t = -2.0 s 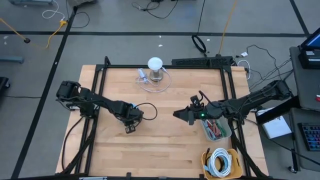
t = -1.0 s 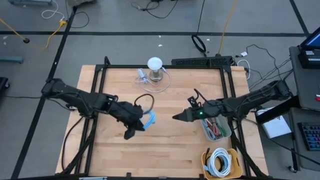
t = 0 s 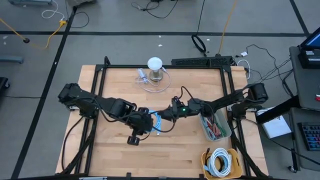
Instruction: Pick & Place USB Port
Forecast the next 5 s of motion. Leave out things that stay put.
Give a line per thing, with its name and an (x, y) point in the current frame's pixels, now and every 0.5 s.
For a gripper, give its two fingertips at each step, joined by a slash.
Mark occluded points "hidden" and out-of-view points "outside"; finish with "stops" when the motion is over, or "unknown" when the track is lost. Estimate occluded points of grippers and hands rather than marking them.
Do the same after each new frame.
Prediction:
coiled light blue cable: (153, 120) (165, 126) (176, 132) (188, 138) (195, 148) (199, 125) (186, 122) (181, 126) (177, 131) (178, 138) (197, 150)
robot's left gripper: (147, 131)/(146, 133) (150, 130)/(149, 132) (149, 127)/(148, 136) (146, 109)/(147, 116) (155, 116)/(157, 122) (172, 113)/(171, 112) (183, 120)/(182, 121) (183, 121)/(183, 121) (179, 131)/(179, 131) (174, 133)/(174, 133) (196, 150)/(196, 150)
robot's right gripper: (158, 113)/(158, 116) (158, 114)/(158, 114) (163, 122)/(163, 122) (197, 134)/(197, 134) (205, 147)/(205, 147) (210, 128)/(210, 128) (196, 123)/(196, 123) (195, 123)/(195, 123) (203, 122)/(200, 120) (212, 111)/(213, 108) (218, 117)/(218, 113)

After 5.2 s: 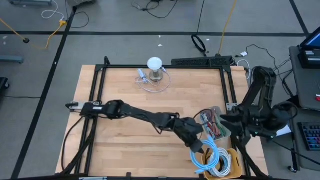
coiled light blue cable: (205, 155) (209, 147) (207, 140) (210, 135) (212, 144) (219, 158) (218, 163) (218, 163) (216, 161) (218, 163) (218, 164)
robot's left gripper: (203, 154)/(203, 154) (207, 146)/(207, 146) (204, 141)/(204, 141) (208, 133)/(208, 133) (206, 148)/(206, 149) (202, 140)/(203, 143) (200, 136)/(202, 139) (200, 135)/(202, 138) (199, 136)/(201, 139) (198, 139)/(199, 142) (195, 138)/(197, 142)
robot's right gripper: (220, 121)/(220, 116) (224, 131)/(222, 127) (220, 134)/(218, 131) (212, 143)/(210, 141) (217, 153)/(217, 152) (227, 168)/(227, 168) (227, 171)/(227, 170) (226, 173)/(227, 171) (224, 169)/(225, 166) (231, 165)/(234, 162) (235, 154)/(236, 152)

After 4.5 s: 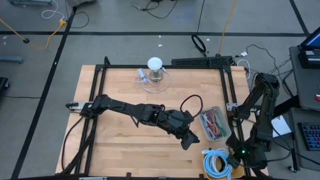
robot's left gripper: (198, 139)/(199, 142) (195, 138)/(197, 142) (190, 137)/(193, 140) (190, 137)/(192, 141) (190, 138)/(192, 141) (197, 132)/(198, 134) (166, 116)/(166, 116) (135, 108)/(135, 108) (132, 116)/(132, 116) (127, 111)/(127, 111) (124, 105)/(124, 105)
robot's right gripper: (231, 165)/(234, 162) (235, 154)/(236, 152) (222, 156)/(222, 156) (223, 163)/(223, 163) (234, 159)/(234, 159) (218, 156)/(218, 156) (206, 134)/(206, 134) (199, 111)/(199, 111) (196, 125)/(196, 125) (198, 118)/(198, 118) (201, 117)/(201, 117)

